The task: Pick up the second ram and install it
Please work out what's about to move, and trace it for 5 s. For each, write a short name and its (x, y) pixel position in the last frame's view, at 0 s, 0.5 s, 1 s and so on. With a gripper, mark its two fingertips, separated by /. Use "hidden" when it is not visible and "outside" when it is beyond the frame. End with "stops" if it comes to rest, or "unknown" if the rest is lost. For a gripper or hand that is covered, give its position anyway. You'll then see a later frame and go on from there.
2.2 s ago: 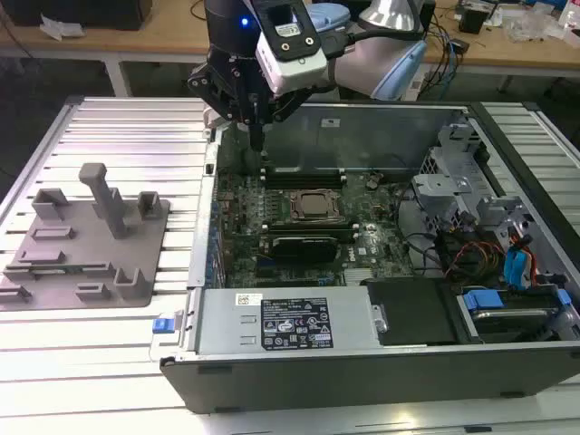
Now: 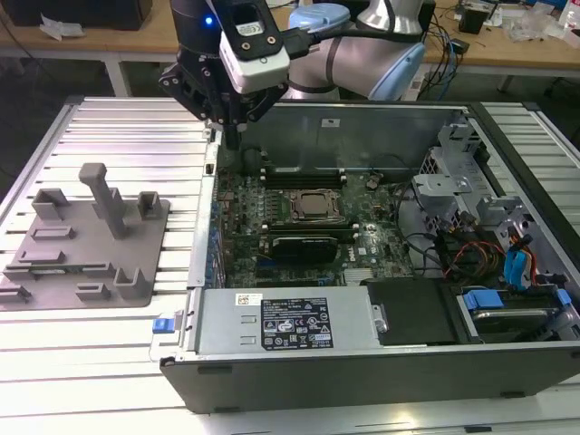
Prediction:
gripper: (231, 161)/(231, 161) (219, 161)/(219, 161) (209, 161)/(209, 161) (202, 161)/(202, 161) (191, 162)/(191, 162) (178, 162)/(178, 162) (163, 164)/(163, 164) (154, 165)/(154, 165) (146, 165)/(146, 165) (135, 166)/(135, 166) (126, 168)/(126, 168)

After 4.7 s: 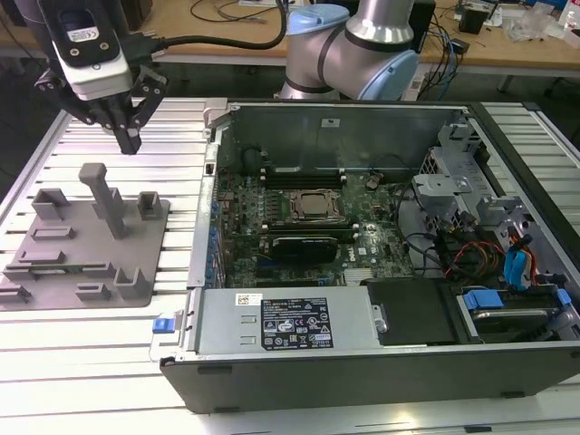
gripper: (133, 167)/(133, 167) (122, 169)/(122, 169) (110, 171)/(110, 171) (100, 172)/(100, 172) (95, 172)/(95, 172) (91, 173)/(91, 173) (88, 174)/(88, 174) (85, 175)/(85, 175) (81, 177)/(81, 177) (72, 181)/(72, 181) (58, 184)/(58, 184)

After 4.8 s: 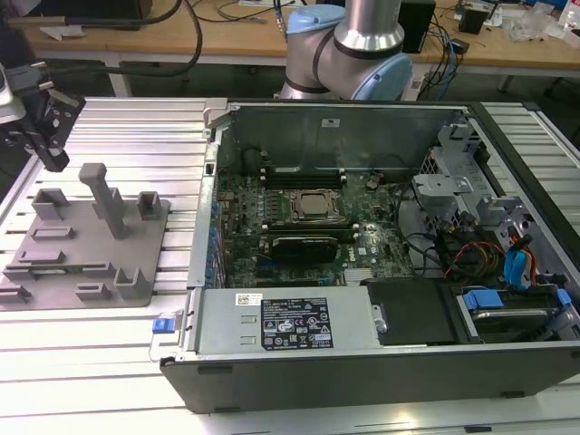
gripper: (65, 183)/(65, 183) (51, 185)/(51, 185) (40, 188)/(40, 188) (33, 194)/(33, 194) (29, 204)/(29, 204) (28, 208)/(28, 208) stops

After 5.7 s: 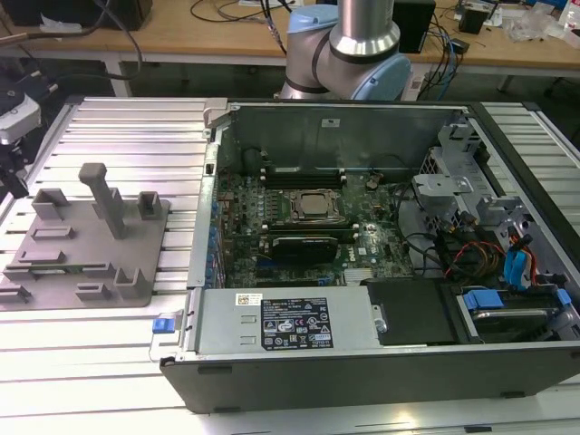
gripper: (24, 209)/(24, 209) (22, 209)/(22, 209) (21, 210)/(21, 210) (20, 211)/(20, 211) (19, 212)/(19, 212) (19, 213)/(19, 213) (21, 215)/(21, 215) (25, 225)/(25, 225) (27, 231)/(27, 231) (29, 237)/(29, 237) (34, 246)/(34, 246)

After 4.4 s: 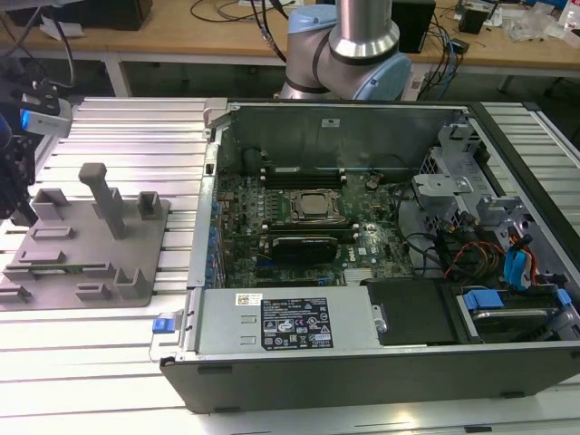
gripper: (28, 236)/(28, 236) (33, 244)/(33, 244) (37, 251)/(37, 251) (39, 258)/(39, 258) (42, 263)/(42, 263) (43, 265)/(43, 265) (47, 258)/(40, 272) (48, 259)/(41, 278) (51, 265)/(45, 284) (52, 271)/(47, 289) (53, 273)/(48, 291)

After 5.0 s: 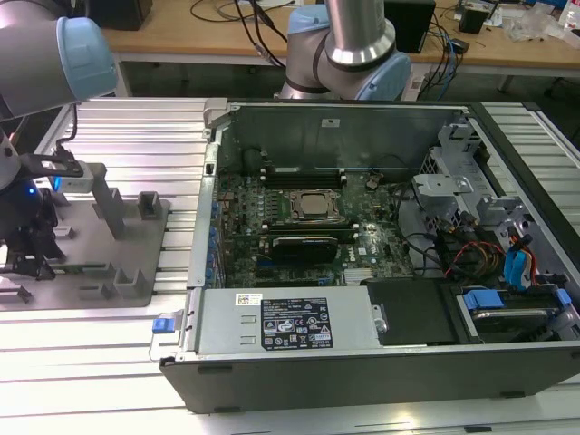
gripper: (53, 273)/(48, 291) (53, 272)/(48, 290) (52, 274)/(48, 287) (52, 274)/(48, 287) (51, 277)/(49, 284) (50, 279)/(49, 281) stops

